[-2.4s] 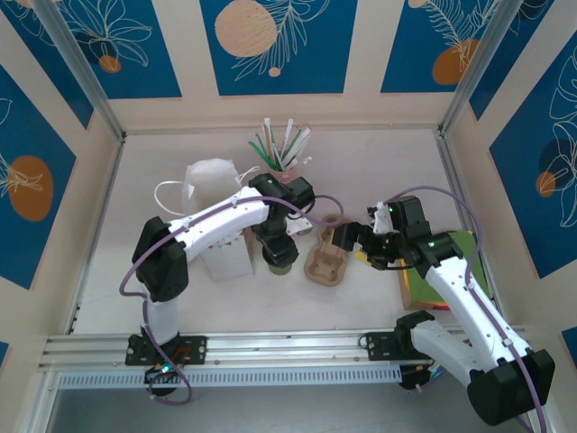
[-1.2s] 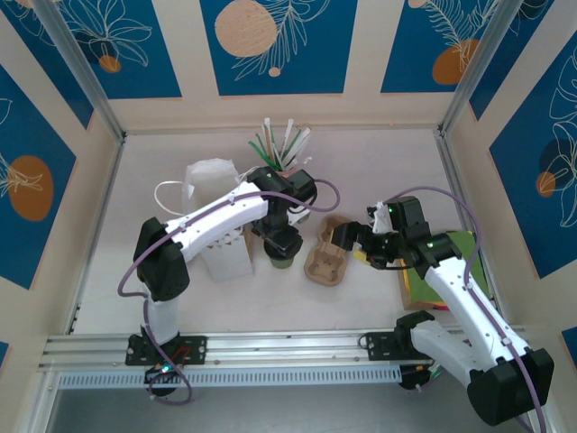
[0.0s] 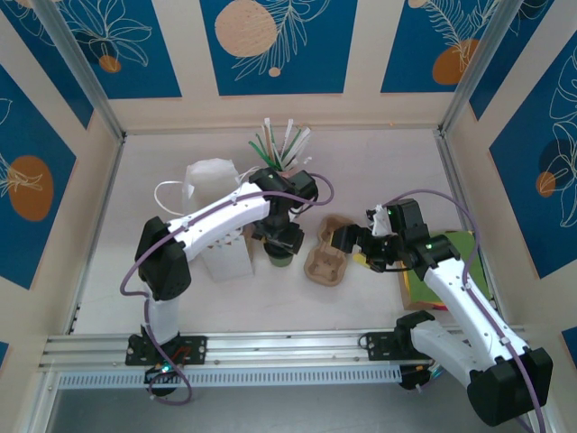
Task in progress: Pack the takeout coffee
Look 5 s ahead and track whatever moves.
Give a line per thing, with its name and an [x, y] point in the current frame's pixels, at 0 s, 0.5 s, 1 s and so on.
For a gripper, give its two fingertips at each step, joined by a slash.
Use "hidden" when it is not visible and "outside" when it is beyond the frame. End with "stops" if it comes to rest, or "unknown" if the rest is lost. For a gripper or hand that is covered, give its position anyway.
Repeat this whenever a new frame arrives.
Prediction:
green coffee cup with black lid: [279, 250] [279, 253] [279, 253] [279, 253] [279, 253] [279, 253] [279, 253] [279, 253] [280, 249] [282, 241] [284, 233]
robot's left gripper: [268, 242]/[289, 250] [266, 246]/[290, 255] [266, 243]/[292, 253] [266, 241]/[292, 254] [268, 239]/[292, 253] [270, 240]/[291, 253] [270, 240]/[291, 253] [271, 241]/[288, 252] [274, 237]/[293, 247] [277, 225]/[297, 235] [272, 220]/[293, 229]

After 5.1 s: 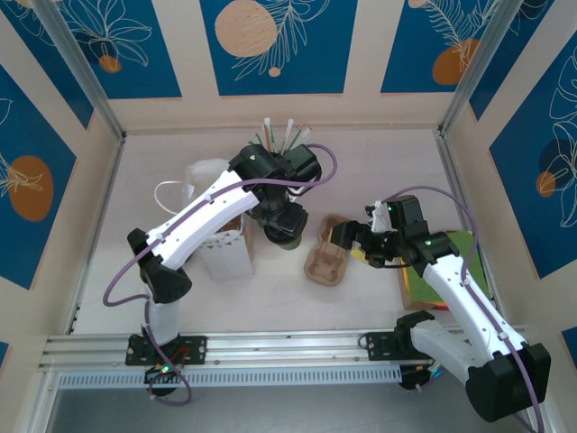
green coffee cup with black lid: [284, 232] [284, 228] [283, 217] [275, 207] [258, 208] [240, 208] [222, 205] [217, 205] [216, 208] [217, 211] [214, 216]
robot's left gripper: [272, 220]/[293, 230] [271, 219]/[292, 228] [270, 207]/[292, 216] [262, 197]/[285, 206] [241, 197]/[265, 204] [215, 208]/[240, 214] [192, 207]/[217, 211] [189, 207]/[215, 209] [192, 205]/[217, 208] [202, 208]/[225, 210] [199, 214]/[223, 216]
robot's right gripper: [330, 240]/[352, 252] [330, 239]/[352, 252] [330, 236]/[352, 249] [328, 234]/[350, 246] [323, 225]/[344, 238] [307, 225]/[330, 233] [298, 227]/[321, 233] [297, 227]/[321, 234] [296, 224]/[320, 230] [293, 226]/[315, 223] [292, 228]/[312, 218]

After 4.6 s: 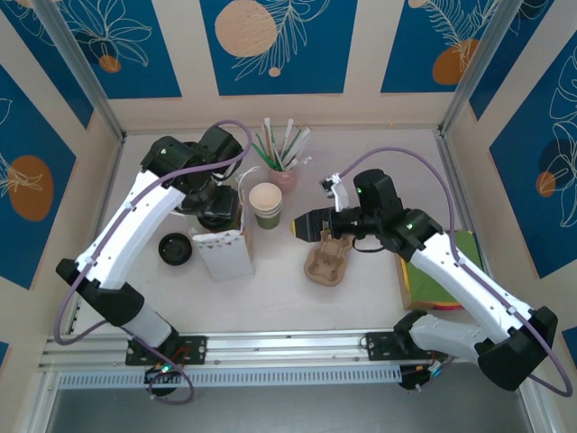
green coffee cup with black lid: [218, 211] [213, 217] [211, 219] [213, 221] [215, 222] stops
robot's left gripper: [203, 208]/[226, 211] [198, 215]/[221, 217] [197, 221]/[220, 222] [201, 220]/[224, 221] [204, 217]/[226, 217] [203, 224]/[225, 224] [203, 224]/[225, 224] [203, 225]/[224, 225] [203, 230]/[224, 230] stops
robot's right gripper: [292, 227]/[314, 221] [292, 230]/[312, 219] [291, 234]/[310, 222] [288, 238]/[307, 225] stops

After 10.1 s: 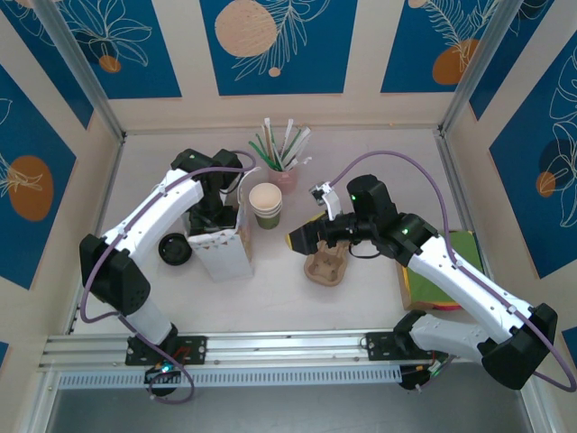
robot's right gripper: [287, 238]/[306, 225] [287, 238]/[306, 225] [289, 234]/[310, 222] [291, 232]/[313, 220] stops

